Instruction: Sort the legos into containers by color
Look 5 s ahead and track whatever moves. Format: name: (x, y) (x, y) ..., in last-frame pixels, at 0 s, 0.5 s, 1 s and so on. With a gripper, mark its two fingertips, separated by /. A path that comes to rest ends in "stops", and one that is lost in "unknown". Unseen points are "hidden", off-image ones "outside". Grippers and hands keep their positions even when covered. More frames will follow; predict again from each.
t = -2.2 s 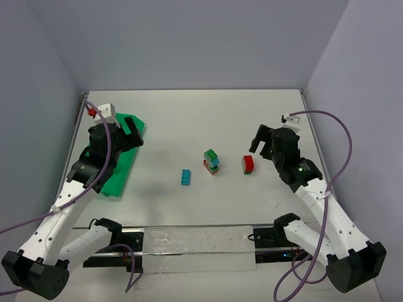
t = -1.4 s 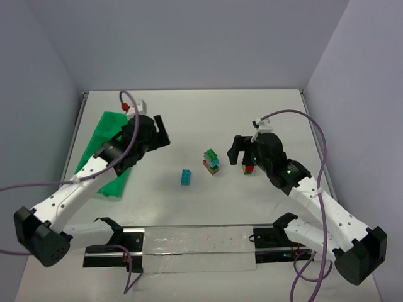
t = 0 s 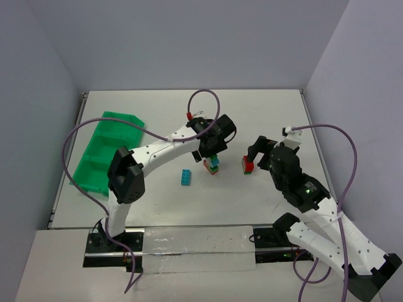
green square lego brick: (210, 155) (210, 155) (209, 155) (204, 156) (184, 140) (189, 141) (191, 141) (191, 141) (191, 141) (190, 141) (185, 139)
blue oval lego piece: (212, 161) (212, 161) (211, 161) (205, 161) (191, 142) (197, 144) (200, 145) (200, 145) (200, 145) (198, 145) (193, 142)
small green lego brick: (208, 163) (208, 163) (208, 163) hidden (197, 143) (205, 145) (209, 147) (209, 147) (209, 147) (213, 149) (217, 152)
small green lego brick: (213, 169) (213, 169) (212, 169) (207, 167) (200, 149) (207, 152) (212, 153) (212, 153) (212, 153) (217, 156) (219, 157)
small red lego brick: (207, 164) (207, 164) (207, 164) hidden (200, 140) (209, 142) (214, 143) (214, 143) (214, 143) (218, 146) (223, 149)
long red lego brick: (210, 167) (210, 167) (210, 167) (207, 165) (203, 145) (213, 148) (219, 149) (219, 150) (219, 150) (223, 153) (225, 154)
robot's left gripper: (201, 158)/(217, 150) (204, 157)/(216, 152) (206, 156)/(213, 154) (198, 153)/(206, 151) (181, 139)/(186, 138) (188, 138)/(190, 138) (191, 138)/(191, 139) (191, 138)/(192, 139) (191, 138)/(192, 139) (191, 138)/(191, 139) (182, 135)/(183, 135)
robot's right gripper: (250, 147)/(272, 153) (250, 149)/(273, 154) (250, 149)/(273, 154) (249, 149)/(272, 155) (231, 154)/(252, 153) (226, 154)/(235, 152) (221, 151)/(224, 147) (209, 152)/(211, 147) (207, 147)/(207, 145) (205, 147)/(205, 146) (215, 148)/(218, 149)

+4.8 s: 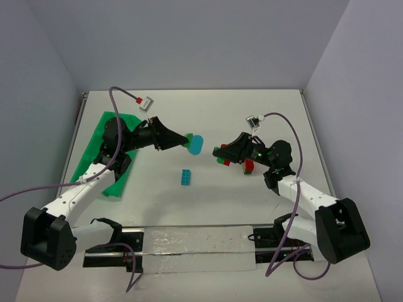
green square lego brick: (188, 141) (181, 137) (179, 138) (179, 139) (180, 142) (181, 145) (182, 147) (183, 147) (168, 131) (135, 119) (115, 125)
blue oval lego piece: (196, 145) (189, 139) (186, 141) (186, 142) (187, 145) (190, 148) (190, 150) (191, 152) (204, 152) (219, 152) (222, 152)
small green lego brick: (217, 152) hidden hidden (213, 166) stops
small green lego brick: (221, 159) (217, 155) hidden (215, 173) stops
small red lego brick: (223, 149) hidden hidden (215, 165) stops
long red lego brick: (227, 155) (223, 153) (217, 171) stops
robot's left gripper: (186, 138)/(187, 139) (179, 134)/(182, 134) (176, 137)/(180, 136) (176, 138)/(179, 137) (180, 139)/(182, 139) (180, 142)/(181, 143) (181, 144)/(182, 145) (182, 145)/(183, 146) (167, 128)/(171, 129) (129, 123)/(135, 119) (109, 124)/(114, 120)
robot's right gripper: (213, 151)/(213, 150) (212, 148)/(218, 148) (210, 167)/(220, 166) (207, 158)/(223, 157) (200, 147)/(212, 139) (191, 150)/(195, 144) (191, 150)/(190, 147) (191, 151)/(191, 149) (204, 152)/(208, 150) (218, 152)/(225, 151) (221, 152)/(227, 151)

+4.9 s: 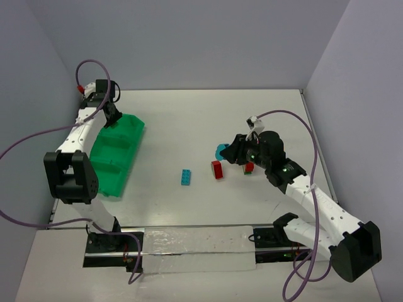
green square lego brick: (114, 124) (120, 128) (125, 131) hidden hidden hidden hidden (125, 131) hidden hidden (125, 131)
blue oval lego piece: (222, 152) (222, 153) (220, 154) (207, 155) (200, 152) (197, 152) (169, 145) hidden (114, 153) stops
robot's left gripper: (108, 124)/(114, 120) (105, 125)/(119, 116) (123, 119)/(140, 111) (176, 148)/(186, 150) (190, 151)/(195, 155) (195, 153)/(196, 155) (171, 144)/(175, 145) (114, 151)/(120, 145) (101, 154)/(117, 139) (144, 151)/(165, 146) (175, 175)/(195, 178)
robot's right gripper: (221, 152)/(227, 151) (220, 154)/(227, 153) (219, 155)/(225, 154) (206, 157)/(209, 155) (200, 149)/(201, 149) (195, 151)/(197, 150) (210, 132)/(225, 134) (223, 138)/(241, 141) (222, 142)/(239, 145) (222, 145)/(240, 148) (224, 147)/(243, 149)

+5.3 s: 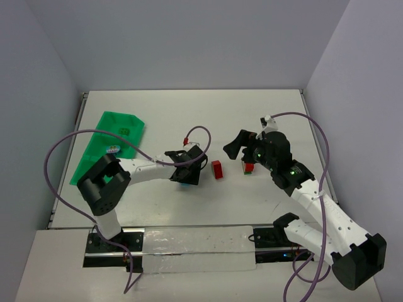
small green lego brick: (213, 166) (213, 166) (213, 166) (213, 166) hidden hidden (214, 158) (212, 153) (205, 166) (200, 170) (198, 169)
small green lego brick: (215, 173) (215, 173) (215, 173) (215, 173) (215, 173) (215, 173) (215, 165) (215, 161) (210, 174) (205, 177) (203, 177)
small red lego brick: (215, 165) (215, 165) (215, 165) (215, 165) hidden hidden hidden (218, 150) (211, 163) (206, 165) (205, 165)
long red lego brick: (217, 170) (217, 170) (217, 170) (217, 170) (217, 170) (218, 170) (220, 162) (221, 157) (217, 169) (212, 172) (211, 171)
blue rectangular lego brick: (186, 177) hidden (113, 151) (111, 155) hidden hidden hidden hidden hidden hidden (110, 157)
robot's left gripper: (180, 179)/(193, 181) (171, 163)/(176, 163) (111, 149)/(116, 145) (98, 160)/(114, 146) (124, 137)/(144, 126) (144, 144)/(165, 136) (147, 145)/(168, 139) (175, 152)/(187, 157) (188, 157)/(195, 164) (195, 163)/(198, 172) (201, 170)/(201, 171)
robot's right gripper: (225, 147)/(243, 150) (225, 147)/(243, 150) (224, 148)/(242, 150) (225, 148)/(242, 150) (218, 163)/(238, 162) (210, 168)/(228, 165) (215, 165)/(222, 164) (214, 157)/(217, 155) (211, 170)/(211, 166) (206, 172)/(206, 168) (204, 172)/(204, 168)

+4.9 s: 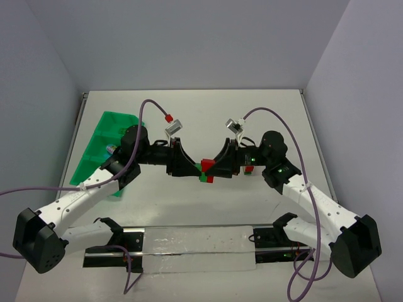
small green lego brick: (198, 169) (169, 145) (144, 125) hidden (120, 131) hidden hidden (120, 131) (120, 131) hidden hidden
small green lego brick: (203, 177) (213, 167) (224, 159) (229, 160) (226, 162) (216, 169) (208, 176) (205, 180) (205, 180) (206, 179) (208, 176)
small red lego brick: (205, 165) (216, 156) (227, 150) (233, 152) (230, 153) (218, 159) (210, 165) (206, 168) (203, 164) (180, 146) (135, 143)
long red lego brick: (211, 171) (220, 162) (230, 156) (236, 158) (233, 159) (223, 165) (216, 171) (212, 174) (212, 174) (214, 174) (216, 173)
robot's left gripper: (201, 169)/(201, 172) (186, 157)/(189, 160) (132, 128)/(137, 125) (115, 127)/(120, 123) (112, 130)/(127, 118) (156, 125)/(169, 125) (189, 152)/(194, 158) (206, 163)/(209, 169) (206, 163)/(208, 166) (187, 141)/(191, 142) (121, 142)/(126, 137)
robot's right gripper: (204, 172)/(204, 168) (214, 154)/(216, 152) (226, 154)/(232, 156) (231, 156)/(237, 157) (230, 157)/(236, 158) (218, 164)/(220, 161) (207, 175)/(208, 170) (206, 175)/(206, 171) (206, 175)/(207, 171) (207, 176)/(208, 172) (209, 172)/(213, 169)

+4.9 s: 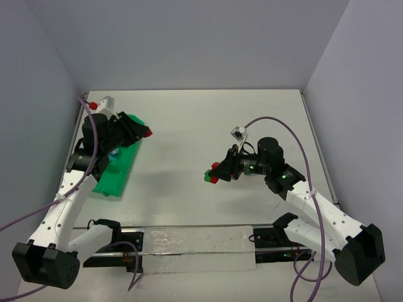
small green lego brick: (208, 177) (209, 175) (209, 175) (208, 173) (206, 183) (207, 184) (209, 184) (209, 184) (209, 184) (208, 182) (206, 162)
small red lego brick: (147, 132) (104, 171) (103, 178) (115, 175) (115, 175) (115, 175) hidden hidden hidden hidden hidden
long red lego brick: (215, 173) (217, 172) (216, 171) (214, 170) (211, 178) (209, 177) (207, 177) (207, 177) (207, 177) (205, 176) (207, 155)
robot's left gripper: (142, 131)/(147, 128) (97, 171)/(101, 165) (91, 184)/(101, 167) (110, 160)/(125, 147) (129, 159)/(146, 150) (135, 161)/(152, 153) (138, 162)/(156, 155) (141, 163)/(159, 157) (141, 161)/(159, 155) (141, 161)/(160, 155) (160, 163)/(175, 160)
robot's right gripper: (208, 173)/(212, 170) (210, 172)/(214, 168) (210, 172)/(214, 168) (208, 169)/(214, 168) (205, 179)/(212, 179) (201, 176)/(212, 177) (201, 175)/(213, 176) (201, 173)/(216, 171) (200, 178)/(214, 175) (203, 178)/(211, 176) (204, 159)/(210, 160)

